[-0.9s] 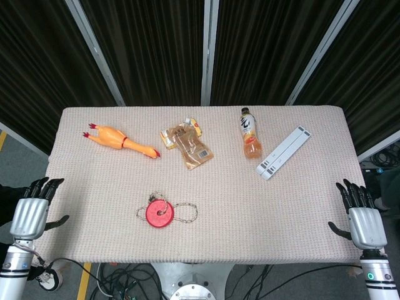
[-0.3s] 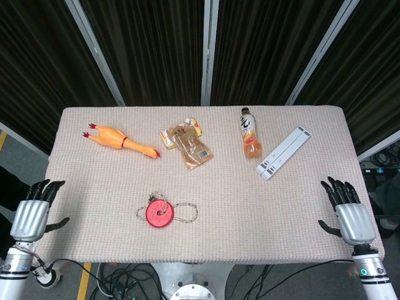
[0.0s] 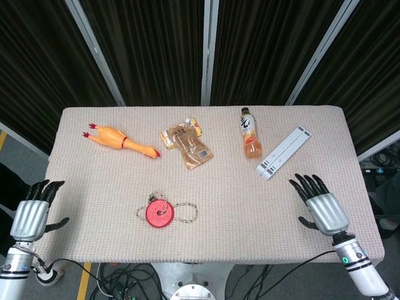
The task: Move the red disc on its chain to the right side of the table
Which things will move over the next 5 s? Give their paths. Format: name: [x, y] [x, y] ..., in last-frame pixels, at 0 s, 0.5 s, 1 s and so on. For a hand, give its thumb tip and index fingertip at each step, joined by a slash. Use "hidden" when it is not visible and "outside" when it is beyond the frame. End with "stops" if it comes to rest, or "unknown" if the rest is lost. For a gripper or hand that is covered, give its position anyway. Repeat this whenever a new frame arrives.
red disc with chain: [160, 213] [160, 213] [160, 213] [160, 213] [160, 213] [175, 213] [181, 212] [194, 209] [201, 207] [236, 203] [271, 201]
left robot hand: [69, 219]/[64, 182] [62, 217]/[56, 181] [60, 216]/[53, 179] [56, 218]/[49, 181] [56, 219]/[48, 182] [56, 220]/[48, 183] [55, 221]/[47, 184] [56, 221]/[49, 184] [59, 221]/[53, 185] [63, 222]/[58, 186] [65, 221]/[61, 185]
right robot hand: [299, 218]/[289, 181] [243, 221]/[215, 196] [215, 230]/[184, 210] [213, 231]/[183, 213] [215, 229]/[186, 211] [216, 223]/[188, 204] [216, 215]/[204, 206] [233, 202]/[225, 194] [275, 196]/[271, 190] [329, 194]/[327, 187] [378, 193]/[375, 186]

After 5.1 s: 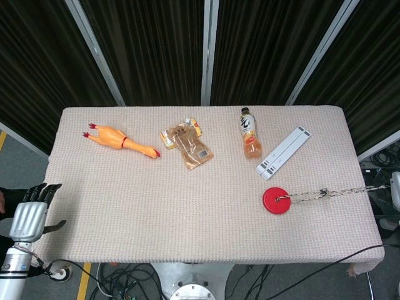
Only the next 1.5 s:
right robot hand: [387, 193]/[384, 186] [336, 177]/[334, 171] [274, 181]/[271, 174] [286, 202]/[279, 161]

